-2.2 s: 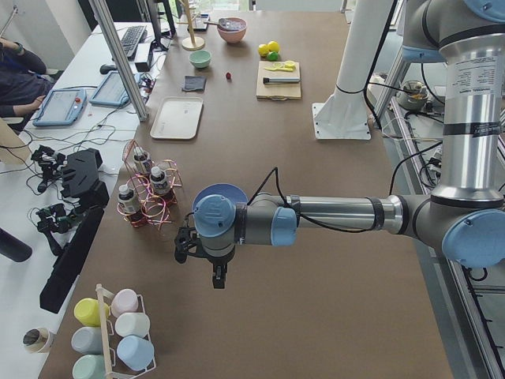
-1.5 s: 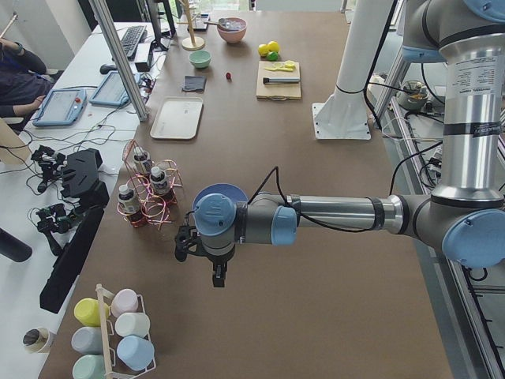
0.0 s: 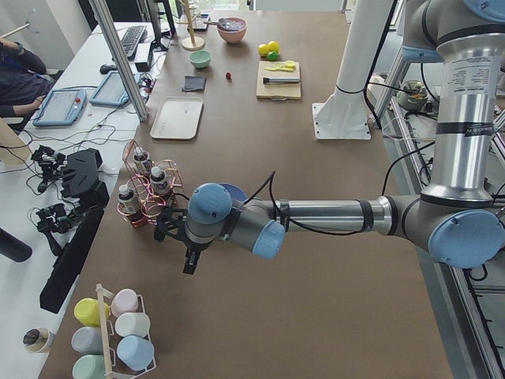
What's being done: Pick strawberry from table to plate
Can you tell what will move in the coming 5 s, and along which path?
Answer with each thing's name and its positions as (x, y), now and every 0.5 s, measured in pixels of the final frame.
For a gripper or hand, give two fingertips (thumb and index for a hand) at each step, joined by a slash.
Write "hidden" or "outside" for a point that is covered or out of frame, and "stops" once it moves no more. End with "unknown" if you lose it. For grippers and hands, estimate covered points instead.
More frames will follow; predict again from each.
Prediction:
blue plate: (220, 208) (220, 208) (220, 208) (220, 208) (220, 208) (220, 208) (220, 208) (220, 208) (221, 205) (223, 190) (227, 154)
robot's left gripper: (189, 266)/(196, 237) (170, 255)/(183, 229) (177, 236)/(188, 214) (196, 235)/(202, 215) (206, 235)/(210, 221) (209, 237)/(212, 225) (212, 235)/(214, 226) (213, 236)/(215, 228) (215, 233)/(215, 230) (215, 217)/(216, 217) (218, 183)/(218, 183)

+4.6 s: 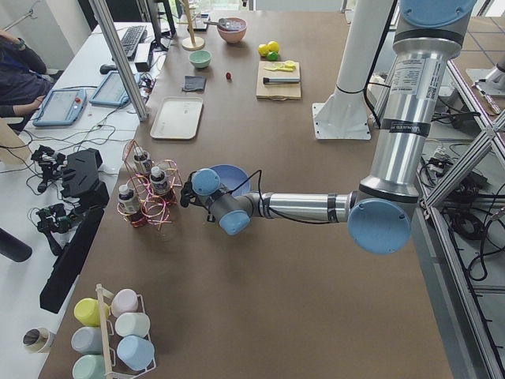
blue plate: (224, 186) (228, 145) (234, 125) (240, 117) (245, 111) (240, 114) stops
robot's left gripper: (216, 211)/(216, 211) (221, 174)/(221, 174) (232, 138)/(232, 137) (243, 123)/(243, 123) (244, 126)/(244, 126) (237, 130)/(237, 129) (236, 133)/(236, 127) (225, 126)/(227, 109) (217, 129)/(219, 110) stops
robot's right gripper: (244, 9)/(243, 4) (244, 9)/(243, 4) (244, 9)/(243, 4) (244, 9)/(243, 5) (244, 9)/(243, 5) (244, 9)/(244, 5) (244, 9)/(243, 5) (236, 15)/(238, 11) (232, 56)/(235, 50) (232, 78)/(234, 70) (225, 79)/(226, 72)

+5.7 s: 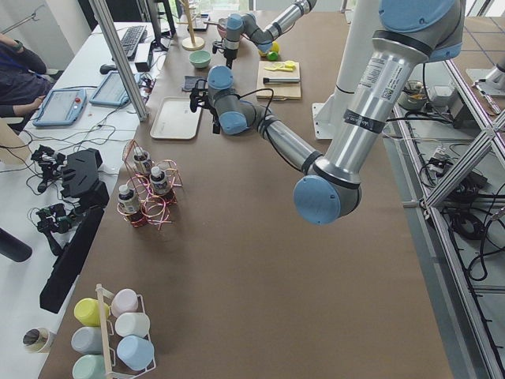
red strawberry: hidden hidden hidden hidden hidden (243, 110) (237, 115) stops
robot's left gripper: (216, 132)/(218, 112) (216, 132)/(218, 112) (216, 132)/(219, 113) (219, 137)/(221, 118) (201, 164)/(205, 144) (178, 208)/(188, 185) (171, 255)/(185, 226) (172, 265)/(186, 235) (175, 266)/(189, 235) (180, 269)/(191, 238) (186, 266)/(195, 235)
robot's right gripper: (226, 81)/(227, 74) (226, 80)/(227, 77) (228, 77)/(228, 74) (237, 95)/(238, 92) (242, 109)/(242, 106) (242, 113)/(242, 109) (235, 117)/(235, 114) (233, 119)/(234, 116) (232, 119)/(234, 111) (220, 100)/(223, 91) (214, 59)/(215, 51)

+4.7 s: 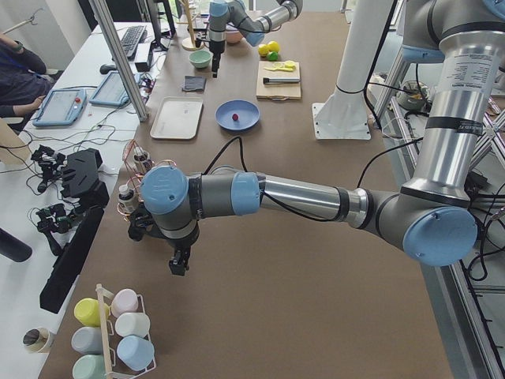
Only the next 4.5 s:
human hand on the right: (44, 96)/(44, 102) (44, 96)/(44, 102) (44, 96)/(44, 102) (44, 96)/(44, 102) (44, 96)/(44, 102) (44, 96)/(44, 102) (33, 90)/(37, 92) (15, 79)/(23, 76) stops
robot's left gripper: (185, 268)/(194, 236) (186, 266)/(195, 235) (197, 275)/(205, 245) (208, 290)/(214, 259) (210, 293)/(216, 261) (210, 292)/(216, 260) stops
robot's right gripper: (215, 82)/(217, 73) (216, 39)/(216, 31) (234, 15)/(233, 8) (249, 7)/(249, 0) stops

